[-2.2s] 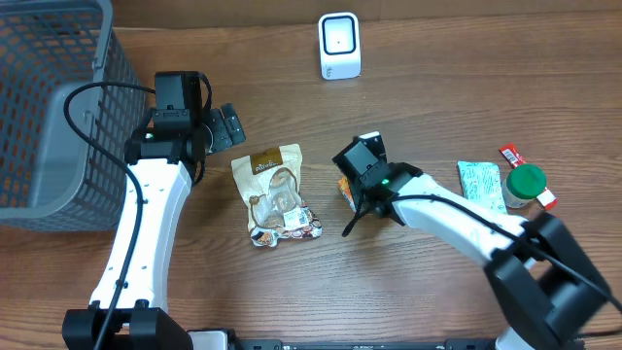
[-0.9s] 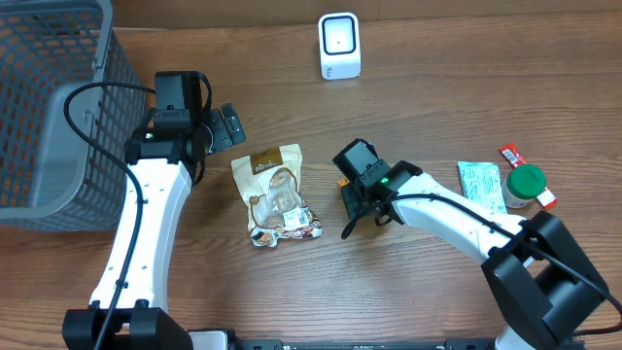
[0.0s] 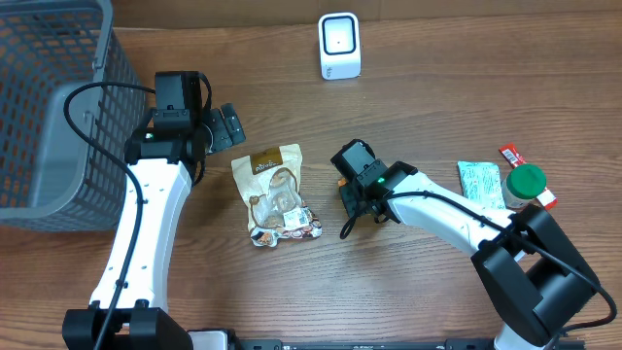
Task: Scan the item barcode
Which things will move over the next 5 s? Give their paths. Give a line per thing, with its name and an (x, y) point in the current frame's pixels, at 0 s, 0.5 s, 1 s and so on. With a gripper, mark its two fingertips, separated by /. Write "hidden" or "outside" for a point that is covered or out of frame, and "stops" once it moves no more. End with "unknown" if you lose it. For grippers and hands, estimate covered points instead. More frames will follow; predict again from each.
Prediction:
robot's right gripper: (355, 199)/(366, 195) (337, 182)/(356, 174) (349, 181)/(360, 177) (352, 186)/(361, 182) (349, 190)/(366, 182) (346, 192)/(372, 181) (350, 197)/(371, 187) (342, 208)/(358, 198) (347, 206)/(360, 197) (356, 201)/(357, 200) (348, 194)/(348, 194)

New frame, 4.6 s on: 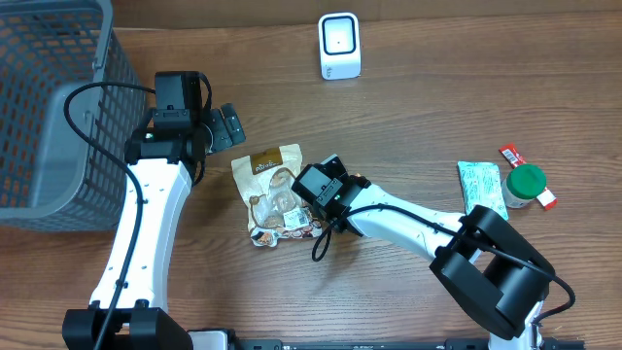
small orange and white packet: (358, 193) hidden (370, 174) (367, 191) (369, 193) (371, 194) (372, 195) (371, 195) (370, 195) hidden hidden
robot's right gripper: (356, 201)/(357, 201) (349, 187)/(350, 187) (370, 173)/(370, 173) (370, 190)/(370, 190) (372, 193)/(372, 193) (372, 193)/(372, 193) (375, 194)/(377, 195) (370, 192)/(384, 195) (374, 190)/(388, 193) (379, 187)/(393, 190) (371, 163)/(390, 164)

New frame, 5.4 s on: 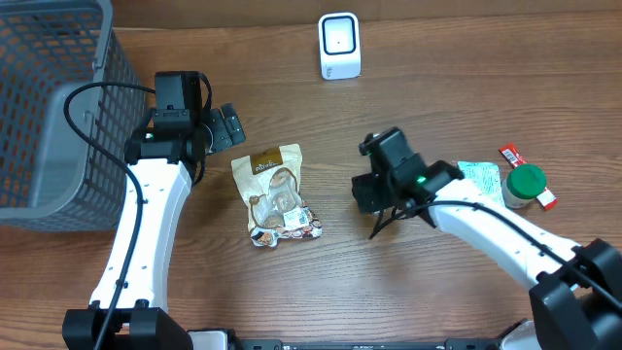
robot's right gripper: (356, 193)/(383, 184) (365, 201)/(387, 193) (367, 204)/(387, 197) (374, 205)/(383, 201) (368, 194)/(379, 190) (360, 188)/(380, 180) (358, 186)/(381, 177) (361, 202)/(391, 196) (354, 209)/(383, 207) (354, 176)/(390, 175) (401, 145)/(447, 155)

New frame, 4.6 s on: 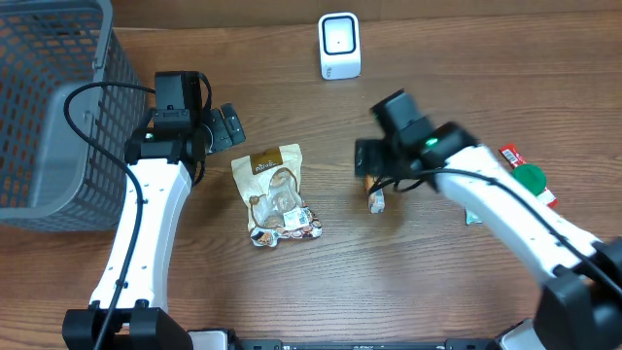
small orange and white packet: (375, 193) (375, 193) (375, 193) (375, 193) (375, 193) (375, 193) (375, 193) (375, 193) (374, 193) (366, 195) (358, 197)
robot's right gripper: (358, 161)/(401, 161) (401, 145)/(448, 155) (401, 145)/(448, 155) (401, 145)/(448, 155) (401, 145)/(448, 155) (402, 141)/(445, 150) (424, 166)/(424, 166) (401, 185)/(401, 185) (390, 194)/(390, 194) (382, 198)/(384, 198) (378, 200)/(381, 200)

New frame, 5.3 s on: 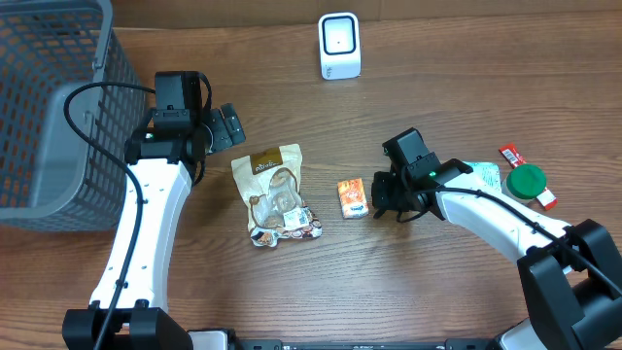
small orange and white packet: (353, 198) (353, 198) (353, 198) (353, 198) (353, 198) (355, 196) (358, 176) (358, 114) hidden hidden hidden
robot's right gripper: (376, 197)/(380, 198) (365, 184)/(377, 185) (359, 191)/(370, 191) (359, 193)/(369, 192) (360, 197)/(368, 197) (364, 197)/(364, 197) (369, 175)/(369, 175) (369, 111)/(369, 111) (368, 47)/(368, 47) (340, 13)/(340, 13) (326, 5)/(326, 5)

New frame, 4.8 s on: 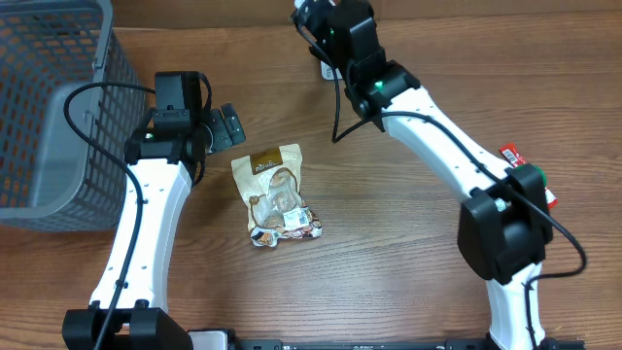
small orange and white packet: hidden hidden hidden (340, 16) (340, 14) hidden (465, 126) (482, 177) (482, 179) (490, 189) hidden
robot's right gripper: (328, 7)/(328, 7) (335, 3)/(335, 3) (343, 17)/(343, 17) (342, 16)/(342, 16) (343, 16)/(343, 16) (349, 16)/(349, 16) (458, 90)/(458, 90) (489, 166)/(489, 166) (490, 169)/(490, 169) (486, 172)/(495, 171) (446, 161)/(467, 162)

